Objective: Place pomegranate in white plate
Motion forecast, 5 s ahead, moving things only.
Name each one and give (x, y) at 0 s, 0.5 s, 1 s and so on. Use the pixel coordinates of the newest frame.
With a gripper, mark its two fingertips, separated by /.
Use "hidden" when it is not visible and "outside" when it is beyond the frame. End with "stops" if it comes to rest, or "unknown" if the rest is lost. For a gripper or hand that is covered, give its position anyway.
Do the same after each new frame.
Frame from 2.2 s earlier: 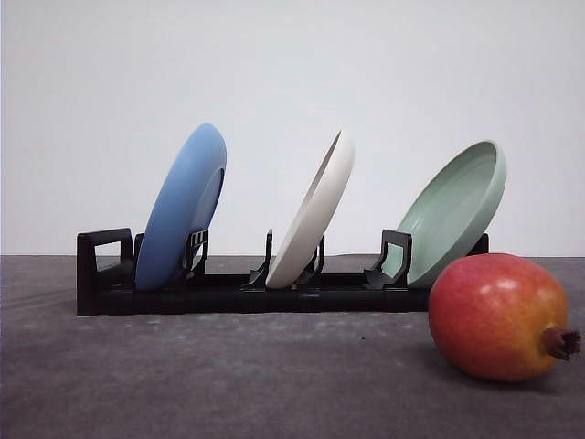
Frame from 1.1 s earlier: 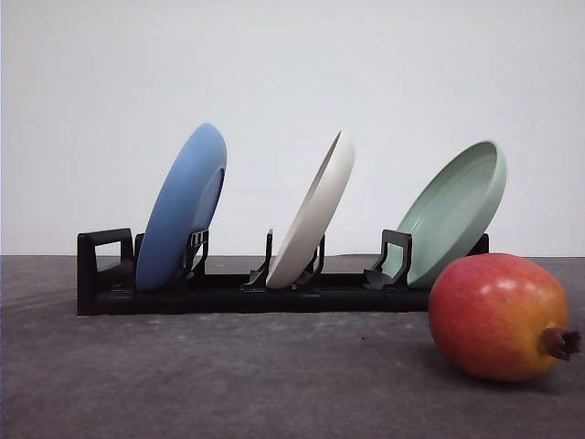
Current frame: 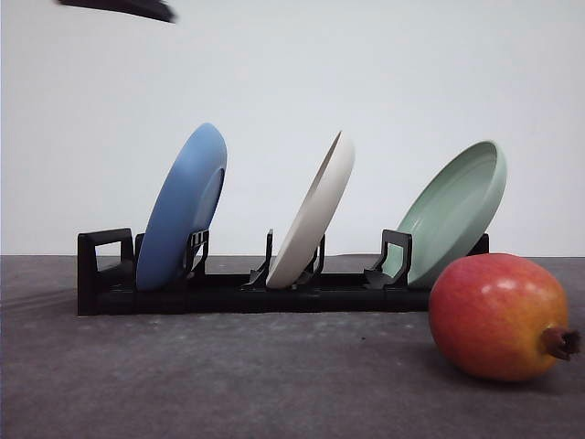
white plate: (311, 210) (311, 210) (311, 210) (297, 188) (262, 133) (227, 77) (191, 75) (168, 234) (180, 314) (199, 368) (199, 368)
left gripper: (175, 20)/(229, 0) (285, 101)/(352, 55) (315, 164)/(380, 141) (322, 177)/(379, 162) outside outside (239, 18)/(250, 22) (228, 205)/(239, 213) (230, 290)/(285, 342) (236, 333)/(346, 437) (225, 170)/(338, 181)

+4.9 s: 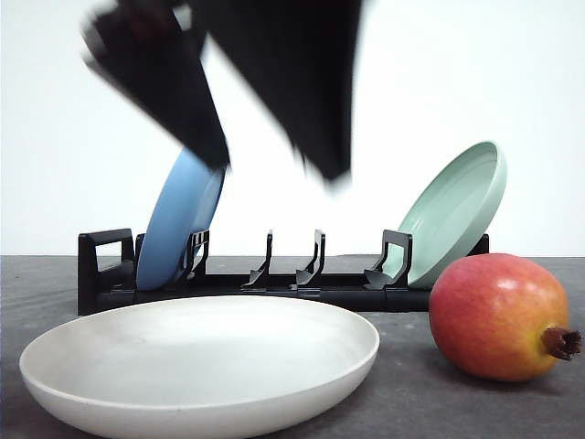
red pomegranate: (500, 316) (500, 316) (500, 316) (474, 279) (402, 270) (259, 302) (228, 311) (222, 315) (220, 315) (223, 315) (228, 315)
right gripper: outside (462, 80)/(546, 166) (455, 265)/(554, 300) (423, 270)/(525, 281) (344, 290)/(452, 283) (194, 335)/(315, 315) (166, 297)/(286, 288) (169, 208)/(283, 226) outside outside outside

